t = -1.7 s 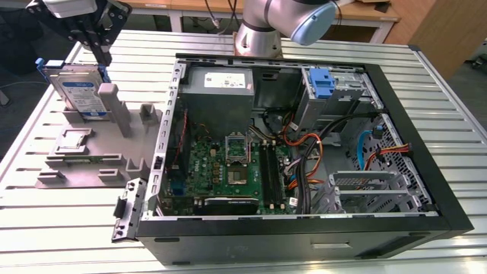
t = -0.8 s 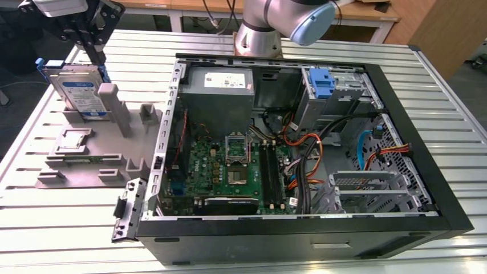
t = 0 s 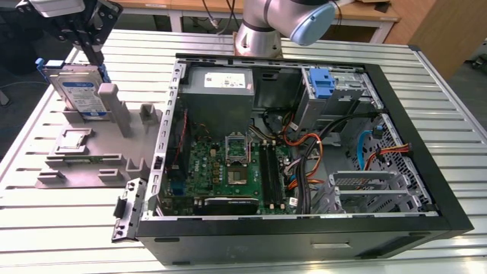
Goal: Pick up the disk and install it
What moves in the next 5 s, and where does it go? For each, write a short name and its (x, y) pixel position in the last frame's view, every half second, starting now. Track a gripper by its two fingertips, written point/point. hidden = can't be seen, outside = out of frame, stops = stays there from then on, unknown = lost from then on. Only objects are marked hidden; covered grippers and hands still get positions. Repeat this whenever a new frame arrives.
black robot gripper: (96, 65)/(101, 62) (94, 65)/(99, 62) (91, 65)/(97, 62) (89, 65)/(95, 62) (83, 64)/(89, 61) (75, 62)/(81, 59) (66, 61)/(72, 58) (58, 60)/(63, 57) (54, 59)/(59, 56) (51, 58)/(56, 55) (47, 57)/(53, 54)

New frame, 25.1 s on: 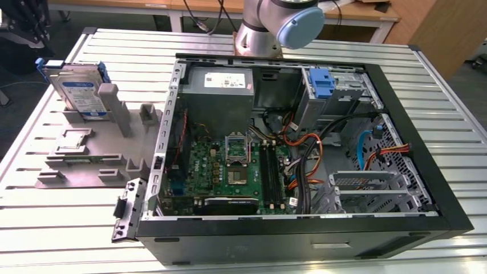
black robot gripper: (48, 59)/(52, 54) (46, 62)/(55, 51) (44, 64)/(56, 48) (43, 65)/(57, 46) stops

